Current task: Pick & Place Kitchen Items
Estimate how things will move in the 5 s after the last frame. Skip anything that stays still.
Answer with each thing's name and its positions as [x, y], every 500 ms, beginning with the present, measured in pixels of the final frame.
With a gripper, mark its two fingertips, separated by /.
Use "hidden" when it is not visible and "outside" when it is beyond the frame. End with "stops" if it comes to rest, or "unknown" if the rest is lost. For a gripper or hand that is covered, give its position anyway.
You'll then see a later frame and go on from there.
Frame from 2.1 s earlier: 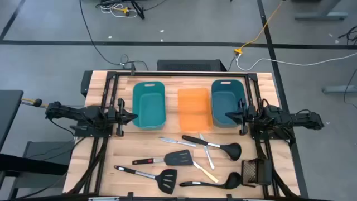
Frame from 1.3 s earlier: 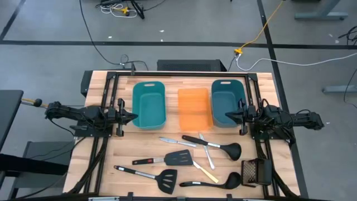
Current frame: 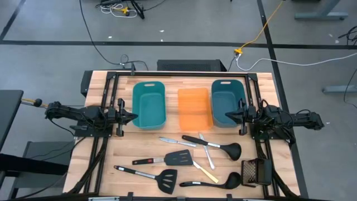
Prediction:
robot's left gripper: [138, 116]/[138, 116] [138, 115]/[138, 115] [137, 115]/[137, 116] [140, 117]/[140, 117] [141, 126]/[141, 127] [145, 155]/[145, 161] [147, 155]/[147, 165] [149, 155]/[148, 165] [148, 154]/[148, 164] [148, 156]/[148, 164] [146, 157]/[146, 161]

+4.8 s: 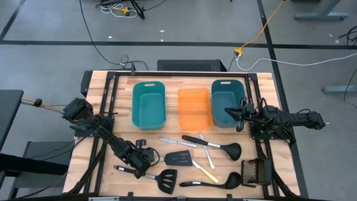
black slotted spatula with red-trimmed handle: [165, 159] [165, 152] [162, 122] [147, 90] [138, 78] [136, 87] [138, 95] [141, 99] [144, 103] stops
robot's left gripper: [147, 158]/[147, 162] [148, 154]/[147, 159] [143, 111]/[144, 117] [122, 84]/[123, 89] [112, 67]/[112, 71] [121, 76]/[119, 79] [130, 83]/[127, 85] [135, 88]/[131, 90] stops

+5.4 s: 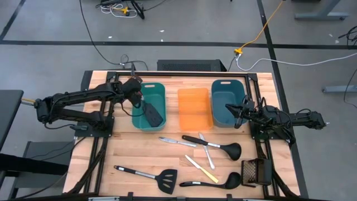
robot's left gripper: [136, 82]/[131, 87] [141, 99]/[141, 100] [144, 114]/[144, 114] [143, 115]/[143, 115] [140, 112]/[140, 112] stops
robot's right gripper: [225, 106]/[225, 105] [225, 106]/[225, 105] [225, 106]/[225, 105] [225, 106]/[225, 105] [225, 106]/[225, 105] [225, 106]/[225, 105] [225, 106]/[225, 105] [225, 107]/[225, 106] [226, 106]/[226, 105] [212, 134]/[212, 134] [213, 174]/[213, 172]

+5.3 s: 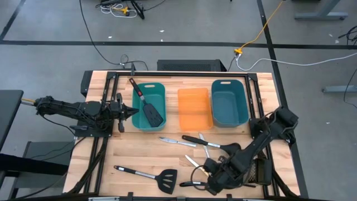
yellow-handled knife: [202, 169] [202, 169] [202, 169] [202, 169] [200, 167] [196, 162] [200, 147] [219, 124] [226, 115] [226, 113] [217, 103]
robot's right gripper: [209, 181]/[211, 175] [209, 181]/[213, 176] [210, 182]/[214, 177] [214, 181]/[217, 177] [214, 178]/[216, 176] [208, 170]/[209, 167] [205, 153]/[205, 149] [219, 130]/[219, 127] [223, 125]/[223, 122] [222, 125]/[222, 122] [219, 112]/[220, 110]

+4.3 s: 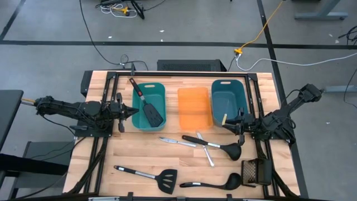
yellow-handled knife: [225, 115] [226, 110] [203, 92] [195, 94] [191, 100] [190, 106] [191, 107] stops
robot's right gripper: [222, 125]/[223, 122] [222, 120]/[222, 117] [210, 104]/[212, 101] [198, 111]/[200, 109] [197, 116]/[199, 114] [198, 118]/[200, 117] [199, 119]/[201, 118] [199, 118]/[201, 116] [198, 119]/[201, 117] [194, 117]/[200, 111] [192, 105]/[192, 103]

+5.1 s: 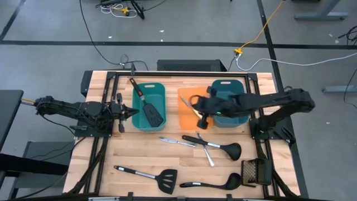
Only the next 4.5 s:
robot's right gripper: [193, 106]/[193, 105] [212, 113]/[212, 113] [224, 117]/[224, 117] [224, 119]/[224, 119] [224, 117]/[224, 117] [214, 117]/[214, 117] [209, 134]/[209, 133] [215, 147]/[216, 144] [212, 148]/[214, 140] [215, 147]/[216, 140]

